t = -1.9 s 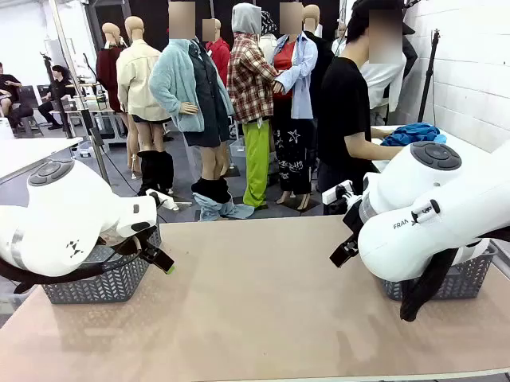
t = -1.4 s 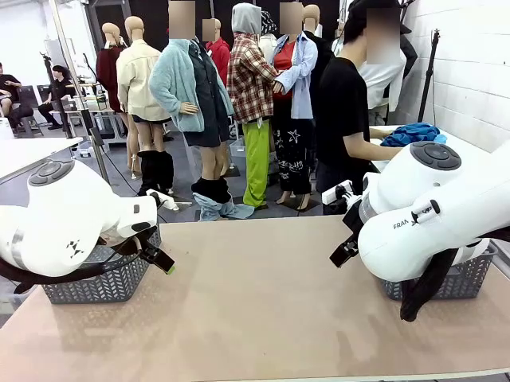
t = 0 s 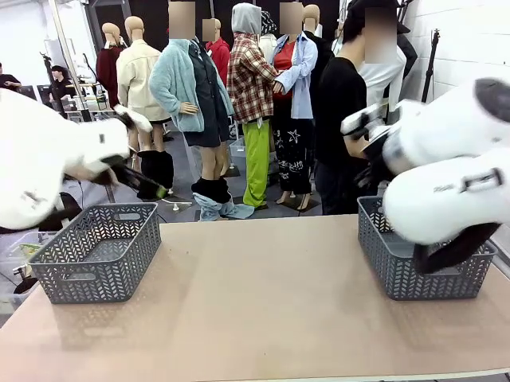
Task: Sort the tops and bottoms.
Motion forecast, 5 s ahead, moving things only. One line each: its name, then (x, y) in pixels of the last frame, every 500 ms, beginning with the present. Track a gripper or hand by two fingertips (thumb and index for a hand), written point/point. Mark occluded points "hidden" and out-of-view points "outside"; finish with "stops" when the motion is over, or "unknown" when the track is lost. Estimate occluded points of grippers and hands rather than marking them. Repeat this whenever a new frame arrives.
white plastic basket: hidden hidden (413, 153) (406, 155) (392, 158) (364, 167) (326, 174) (283, 179) (269, 194) (264, 204) (258, 206)
light blue garment: hidden hidden (430, 146) (423, 148) (411, 152) (374, 162) (327, 171) (276, 178) (262, 192) (258, 207) (256, 224)
dark blue garment: hidden hidden (411, 137) (405, 139) (402, 142) (373, 150) (335, 157) (293, 162) (282, 174) (277, 186) (270, 198)
hand on the left: outside outside (430, 152)/(426, 158) (418, 154)/(415, 160) (395, 158)/(393, 163) (348, 164)/(346, 169) (295, 166)/(292, 173) (243, 166)/(239, 173) (226, 175)/(223, 183) (216, 190)/(213, 198) (213, 190)/(209, 203)
hand on the right: outside outside (394, 132)/(399, 137) (388, 134)/(393, 138) (386, 134)/(390, 139) (367, 140)/(371, 147) (349, 150)/(351, 160) (329, 166)/(327, 178) (321, 184)/(316, 195) (318, 190)/(316, 201) (304, 185)/(309, 196)
robot's left gripper: (160, 192)/(133, 176) (32, 155)/outside outside outside stops
robot's right gripper: (377, 174)/(346, 191) outside/(485, 138) outside outside stops

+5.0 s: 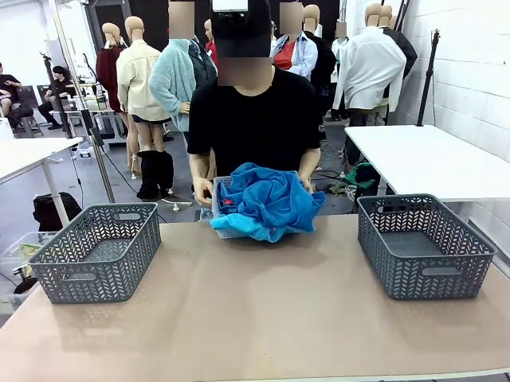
white plastic basket: (258, 206) (260, 210) (255, 241) (254, 213) (253, 185) (252, 157) (249, 169) (245, 182) (243, 189) (264, 185) (313, 164)
light blue garment: (256, 224) (253, 241) (255, 247) (253, 242) (251, 237) (249, 232) stops
dark blue garment: (270, 198) (269, 219) (273, 266) (270, 264) (267, 262) stops
white sheet of paper: hidden hidden hidden hidden hidden hidden hidden (152, 144) (159, 152) (171, 155) (167, 187)
hand on the left: (213, 190)/(209, 203) (208, 195)/(213, 211) (201, 236)/(196, 258) (200, 208)/(200, 225) (199, 180)/(205, 193) (198, 151)/(209, 160) (198, 159)/(204, 170) (199, 168)/(199, 181) (197, 173)/(194, 186) (218, 174)/(221, 187) (284, 158)/(295, 169)
hand on the right: (304, 185)/(309, 196) (311, 178)/(316, 208) (300, 215)/(315, 243) (302, 185)/(312, 210) (305, 155)/(310, 176) (308, 125)/(308, 143) (299, 141)/(301, 157) (290, 157)/(294, 171) (282, 166)/(289, 178) (297, 163)/(306, 174) (326, 143)/(335, 152)
second person's right hand: outside outside outside outside outside outside outside (149, 127)/(153, 131) (154, 134)/(159, 137) (159, 136)/(165, 138) (169, 171)/(171, 176)
second person's left hand: outside outside outside outside outside outside outside (93, 150)/(91, 154) (100, 151)/(98, 156) (108, 159)/(108, 165) outside

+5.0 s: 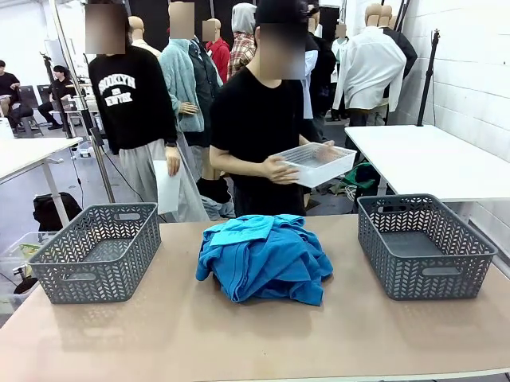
white plastic basket: (313, 164) (342, 156) (381, 151) (397, 151) (408, 156) (412, 159) stops
white sheet of paper: (167, 187) (180, 199) (145, 198) (27, 200) hidden hidden hidden (64, 206) (132, 184) hidden hidden
hand on the left: (284, 158)/(295, 169) (334, 149)/(349, 159) (401, 148)/(416, 156) (422, 148)/(435, 157) (432, 154)/(439, 163) (412, 160)/(415, 166) (354, 166)/(355, 171) (284, 176)/(284, 182) (259, 190)/(256, 195) (243, 202)/(239, 207) (226, 211)/(223, 218)
hand on the right: (326, 143)/(335, 152) (332, 139)/(341, 143) (379, 135)/(386, 143) (394, 132)/(400, 140) (406, 137)/(411, 144) (416, 131)/(420, 137) (379, 151)/(384, 156) (342, 191)/(348, 195) (331, 212)/(336, 217) (322, 218)/(327, 224) (313, 217)/(318, 224)
second person's right hand: (169, 171)/(171, 176) (184, 183)/(183, 189) (150, 188)/(147, 195) (30, 198)/(26, 206) outside outside outside (70, 175)/(69, 185) (138, 153)/(137, 162) outside outside

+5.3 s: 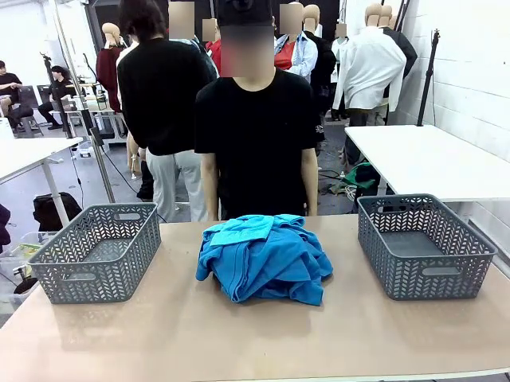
robot's left gripper: outside (5, 198)/outside (85, 166)/(58, 156) (150, 196)/(132, 180) (154, 197)/(135, 182) (225, 211)/(210, 196) (253, 227)/(240, 211) (257, 234)/(245, 219) (257, 236)/(247, 225) (254, 234)/(251, 230) (253, 229)/(253, 229)

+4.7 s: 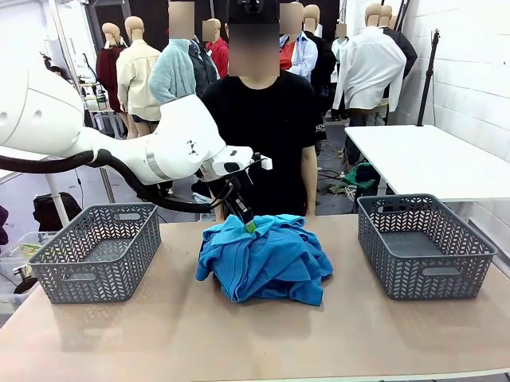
light blue garment: (249, 230) (250, 220) (247, 193) (242, 141) (237, 104) (204, 99) (203, 100) (211, 101) (222, 103) (251, 94) (221, 99)
dark blue garment: (265, 262) (264, 262) (262, 262) (257, 263) stops
hand on the left: (222, 215)/(220, 224) (222, 215)/(220, 224) (222, 215)/(220, 224) (222, 215)/(220, 224) (222, 215)/(220, 224) outside outside (121, 173)/(108, 189) (120, 174)/(108, 190) (114, 180)/(104, 195) (114, 180)/(104, 195)
hand on the right: (307, 216)/(311, 224) (307, 216)/(311, 224) (307, 216)/(311, 224) (306, 216)/(310, 224) (306, 216)/(310, 224) (306, 216)/(310, 224) (305, 217)/(309, 224) (304, 218)/(308, 225) (300, 220)/(304, 228) stops
robot's left gripper: (254, 231)/(253, 230) (253, 219)/(252, 219) (243, 159)/(243, 158) (229, 54)/(228, 53) outside outside outside stops

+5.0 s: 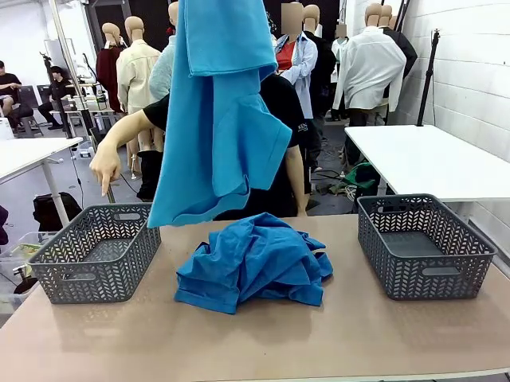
light blue garment: (221, 99) (235, 81) (181, 71) (192, 81) (214, 82) (195, 97) (137, 110) (80, 119) (82, 142) (89, 158) (88, 177)
hand on the left: (114, 180)/(104, 195) (127, 174)/(115, 190) (132, 174)/(120, 191) (134, 174)/(121, 191) (136, 175)/(123, 192) stops
hand on the right: (298, 221)/(302, 228) (305, 219)/(309, 226) (309, 217)/(313, 225) stops
robot's left gripper: outside outside outside outside outside outside outside outside outside (42, 24)/(40, 23) (35, 65)/(34, 65)

